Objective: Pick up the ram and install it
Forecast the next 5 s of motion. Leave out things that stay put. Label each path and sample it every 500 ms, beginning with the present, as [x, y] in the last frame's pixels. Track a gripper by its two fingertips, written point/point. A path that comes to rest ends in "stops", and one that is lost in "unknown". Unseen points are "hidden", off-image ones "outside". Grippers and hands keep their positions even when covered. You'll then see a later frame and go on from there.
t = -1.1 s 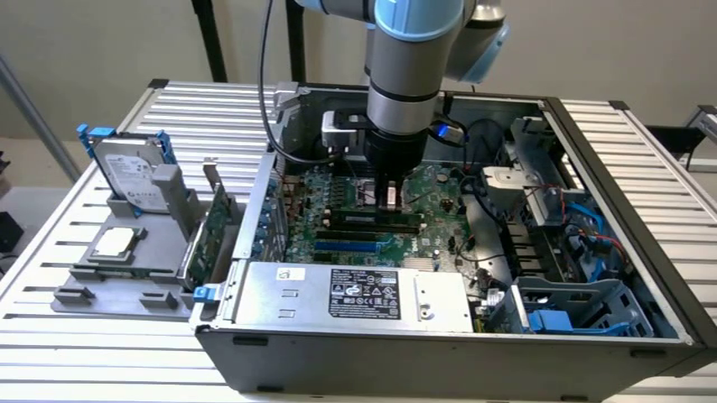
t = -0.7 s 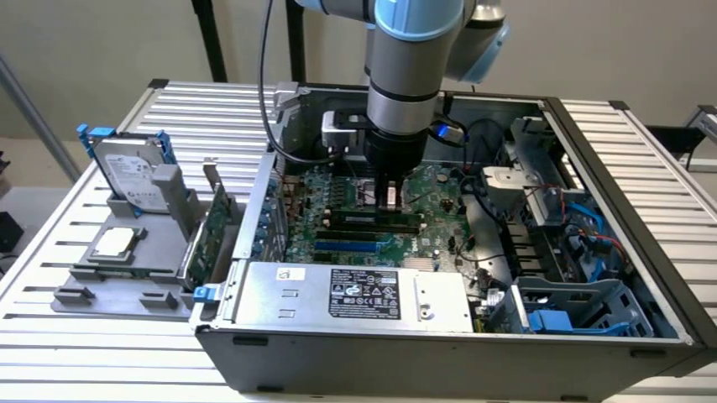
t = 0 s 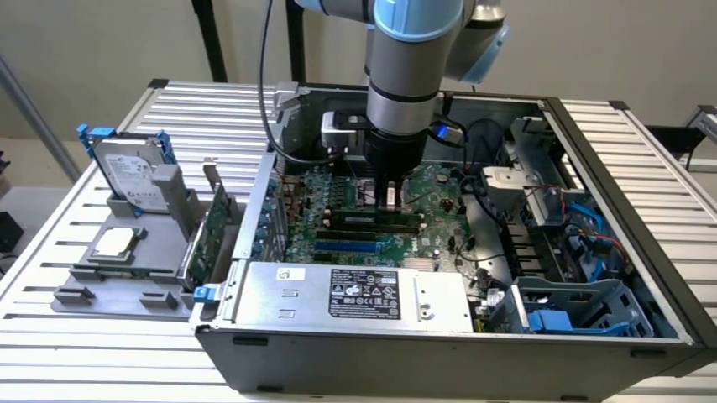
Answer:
gripper: [380, 219]/[381, 221] [380, 219]/[380, 221] [380, 218]/[380, 220] [380, 219]/[380, 221] [380, 220]/[380, 222] [380, 220]/[380, 223] [380, 212]/[381, 218] [380, 205]/[381, 211] [380, 203]/[381, 206] stops

